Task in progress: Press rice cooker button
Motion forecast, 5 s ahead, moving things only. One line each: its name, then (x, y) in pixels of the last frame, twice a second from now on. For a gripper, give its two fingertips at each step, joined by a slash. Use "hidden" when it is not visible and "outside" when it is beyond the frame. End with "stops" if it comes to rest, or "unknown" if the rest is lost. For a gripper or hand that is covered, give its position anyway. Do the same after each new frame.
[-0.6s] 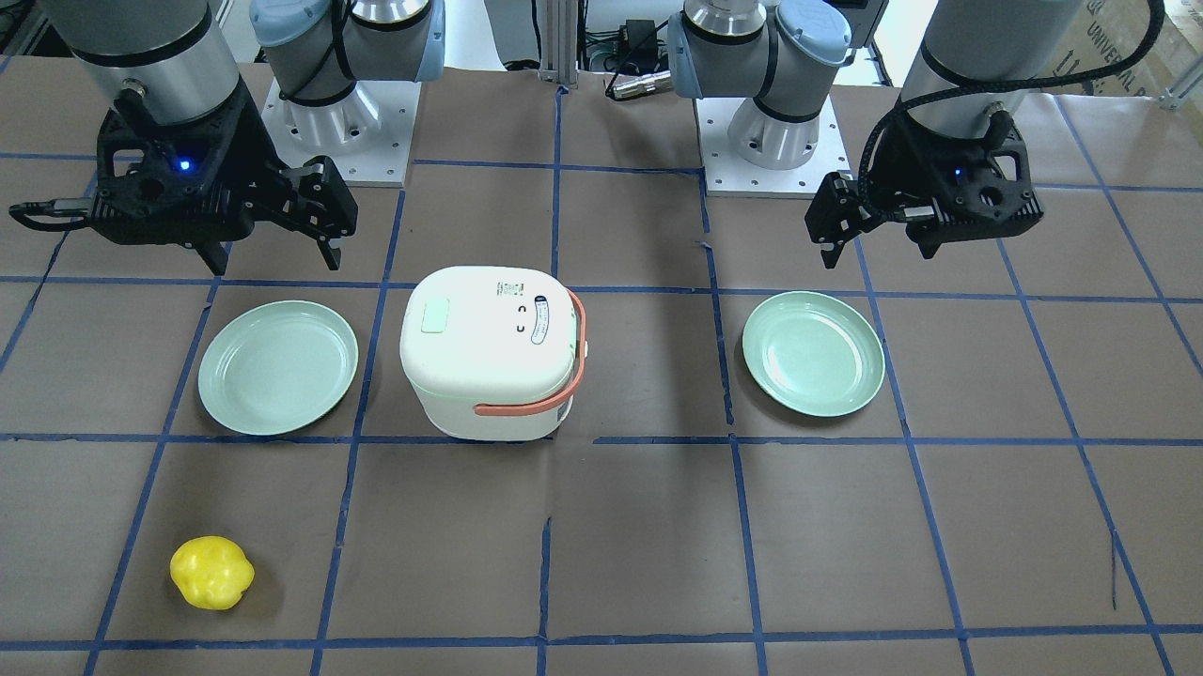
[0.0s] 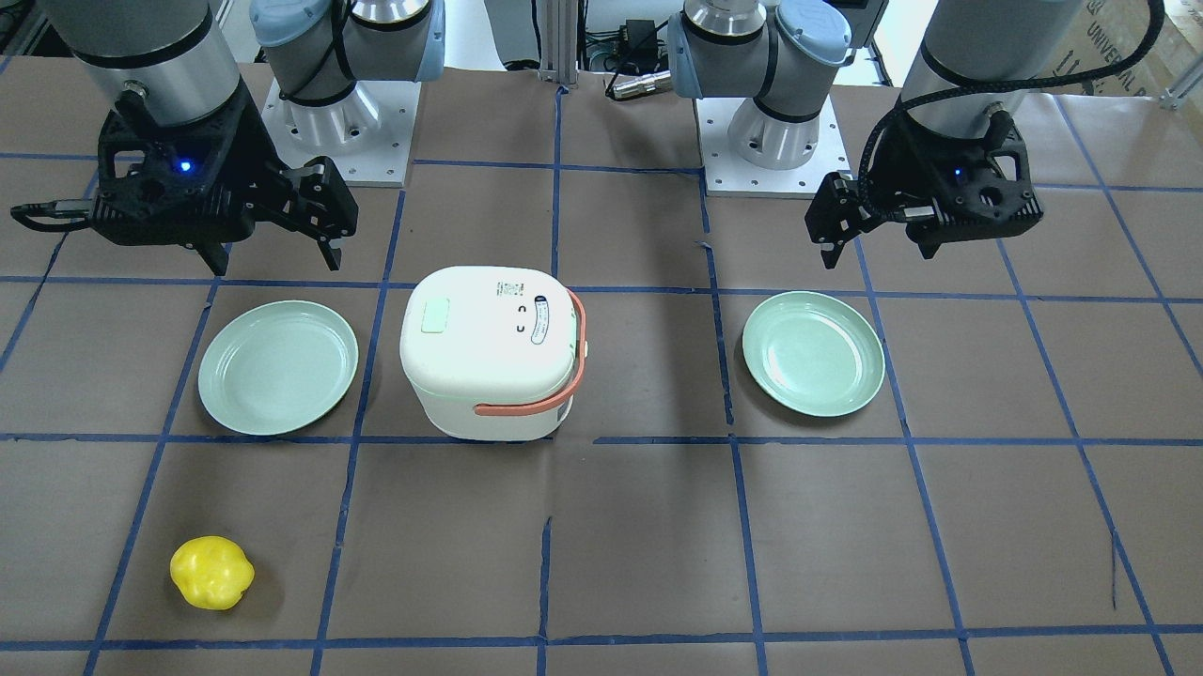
robot's right gripper: (333, 265)/(228, 268) (335, 263)/(230, 267) (334, 262)/(230, 265) (339, 249)/(238, 250) (340, 238)/(245, 239) (329, 243)/(294, 241) (350, 248)/(349, 248) (411, 291)/(411, 291) (429, 306)/(428, 306) (431, 312)/(431, 312) (433, 321)/(433, 321)

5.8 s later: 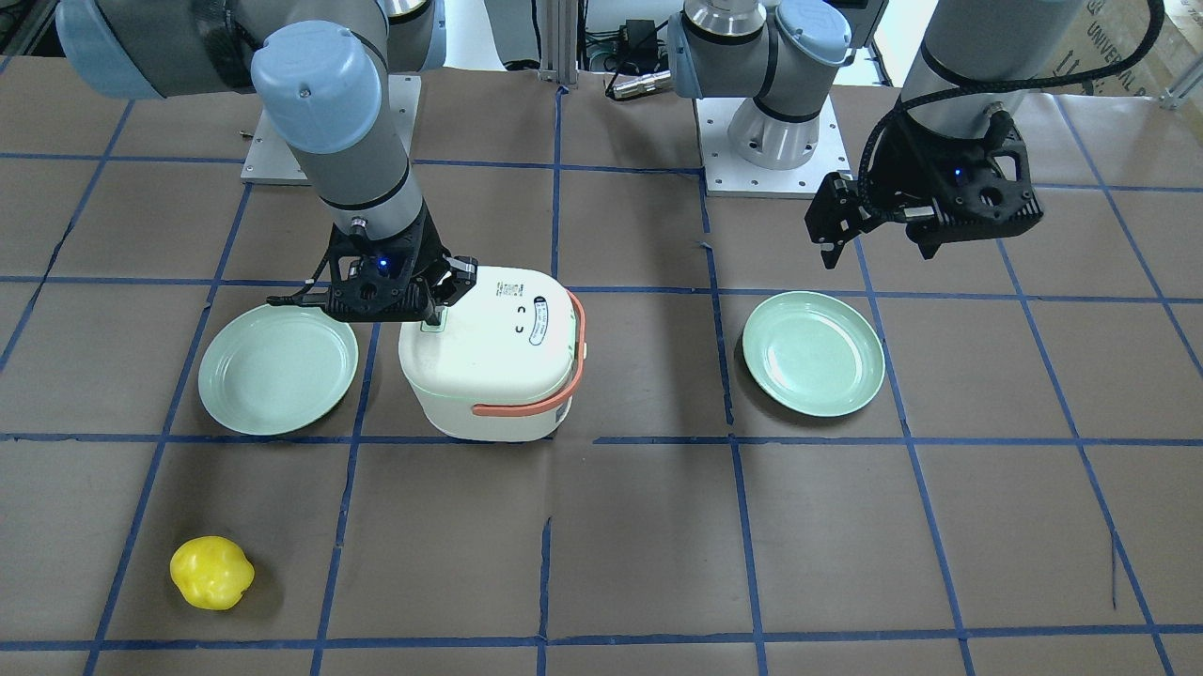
robot's right gripper: (435, 320)/(434, 320) (436, 319)/(435, 319) (433, 323)/(430, 324) (397, 298)/(359, 299) (307, 258)/(241, 258) (325, 246)/(224, 245) (340, 246)/(239, 247) stops

